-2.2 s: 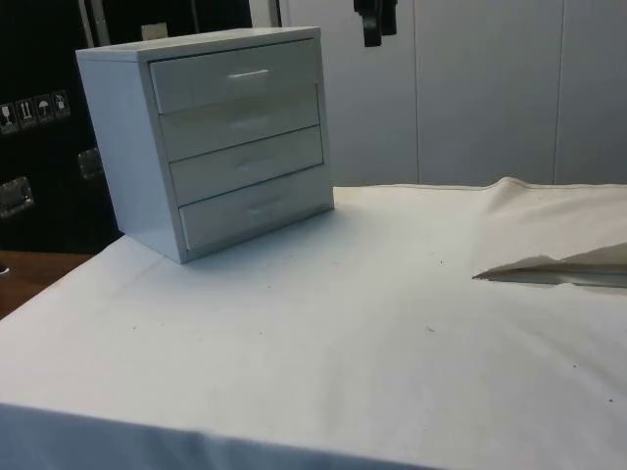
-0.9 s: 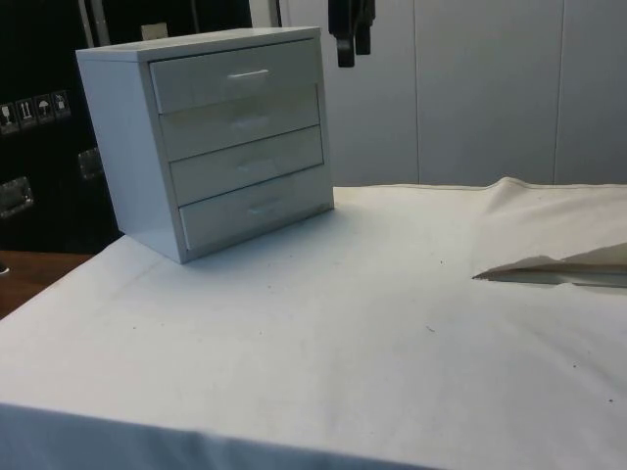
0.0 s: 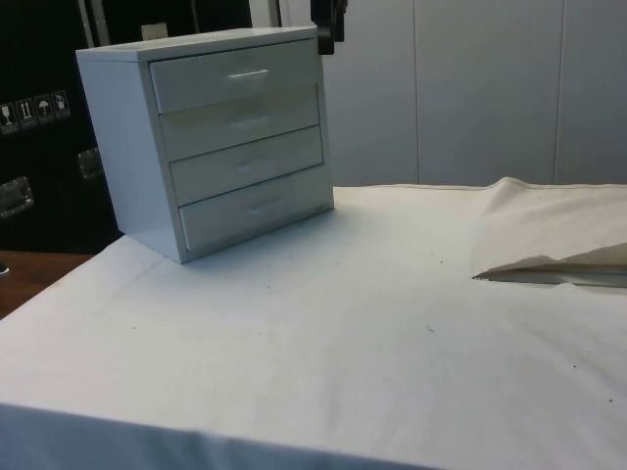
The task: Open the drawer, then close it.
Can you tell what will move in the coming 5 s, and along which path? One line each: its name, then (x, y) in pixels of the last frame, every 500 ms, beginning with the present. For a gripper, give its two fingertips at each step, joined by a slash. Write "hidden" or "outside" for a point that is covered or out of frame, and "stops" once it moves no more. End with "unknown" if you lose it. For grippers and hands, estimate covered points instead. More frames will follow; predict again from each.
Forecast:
black robot gripper: (326, 53)/(337, 40) (309, 54)/(317, 41) (291, 56)/(297, 42) (276, 57)/(279, 43) (273, 59)/(272, 44) (276, 61)/(268, 46) (276, 65)/(262, 50) (274, 71)/(255, 54) (274, 78)/(250, 60) (274, 87)/(246, 68) (275, 90)/(244, 71)

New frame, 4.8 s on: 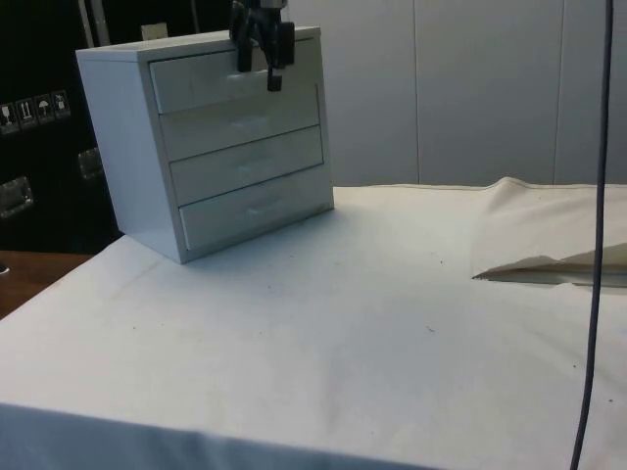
white drawer with handle: (212, 71) (212, 71) (212, 71) (212, 71) (212, 71) (212, 72) (215, 73) (217, 74) (220, 73) (232, 73) (248, 77)
black robot gripper: (274, 90)/(244, 70) (276, 91)/(245, 72) (276, 94)/(246, 72) (276, 96)/(245, 71) (276, 101)/(246, 72) (274, 99)/(246, 74) (263, 95)/(249, 83) (255, 93)/(251, 88) (260, 89)/(256, 85) (275, 87)/(271, 83) (294, 94)/(290, 89)

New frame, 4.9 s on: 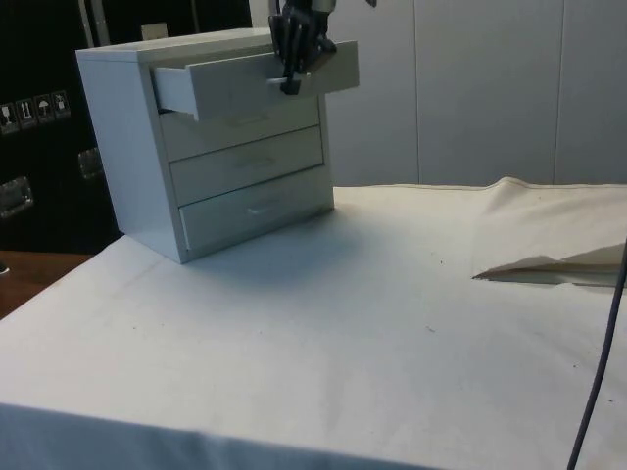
white drawer with handle: (245, 77) (258, 78) (267, 79) (268, 78) (266, 100) stops
black robot gripper: (291, 94)/(287, 89) (306, 94)/(302, 90) (316, 96)/(312, 92) (317, 94)/(313, 90) (332, 93)/(304, 74) (353, 101)/(314, 77) (370, 107)/(322, 80) (371, 109)/(326, 82) (372, 111)/(330, 84) (371, 114)/(334, 88) (374, 125)/(340, 101)

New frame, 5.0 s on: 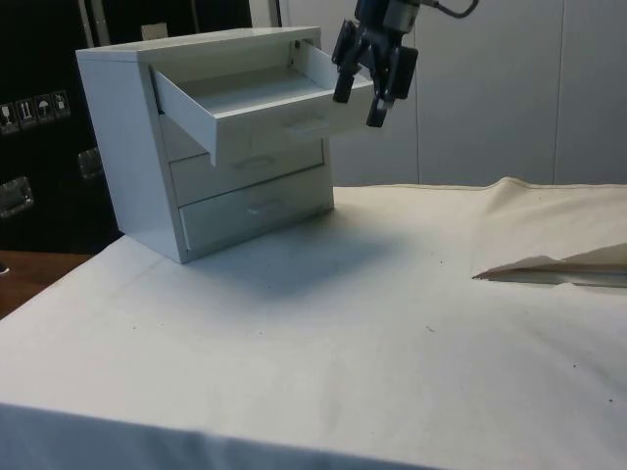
black robot gripper: (374, 125)/(340, 101) (368, 143)/(336, 117) (362, 146)/(333, 122) (354, 147)/(337, 132) (347, 144)/(341, 139) (341, 143)/(337, 140) (337, 141)/(333, 138) (337, 138)/(333, 135) (322, 142)/(318, 139) (317, 135)/(313, 132) (312, 127)/(308, 124)

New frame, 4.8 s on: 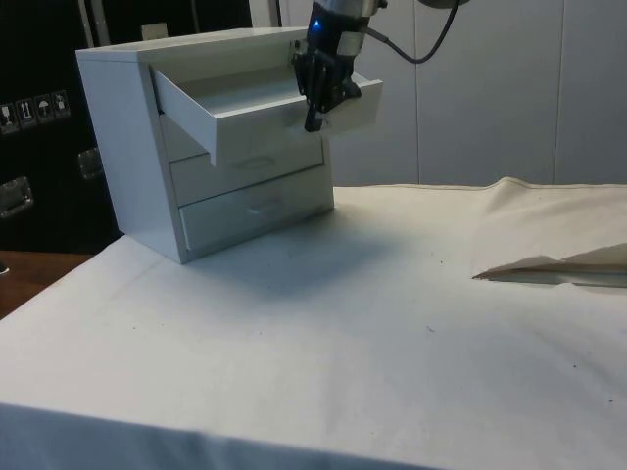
white drawer with handle: (266, 100) (266, 100) (265, 98) (262, 93) (259, 88) (253, 82) (245, 77) (237, 75) (229, 74) (222, 74) (218, 73)
black robot gripper: (313, 130)/(310, 127) (310, 123)/(306, 120) (306, 114)/(302, 111) (303, 104)/(299, 101) (299, 94)/(295, 91) (294, 83)/(290, 80) (286, 71)/(282, 69) (277, 64)/(273, 61) (267, 65)/(263, 62) (257, 69)/(253, 66) (249, 65)/(246, 62)

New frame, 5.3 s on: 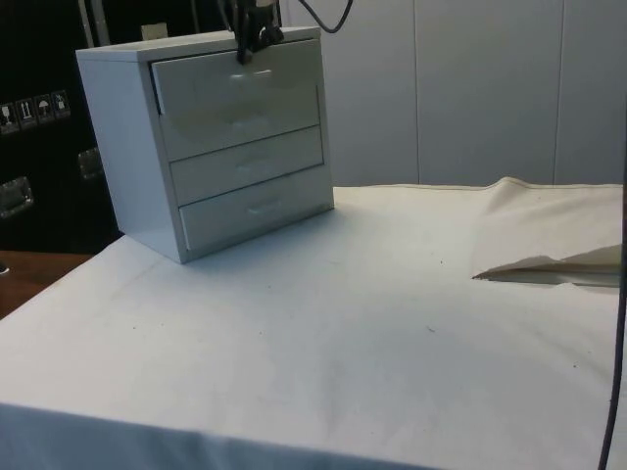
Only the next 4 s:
black robot gripper: (245, 63)/(241, 60) (246, 61)/(242, 58) (253, 62)/(249, 60) (244, 68)/(240, 65) (246, 63)/(242, 61) (254, 63)/(250, 60) (270, 63)/(266, 60) (284, 72)/(280, 68) (296, 81)/(282, 71)

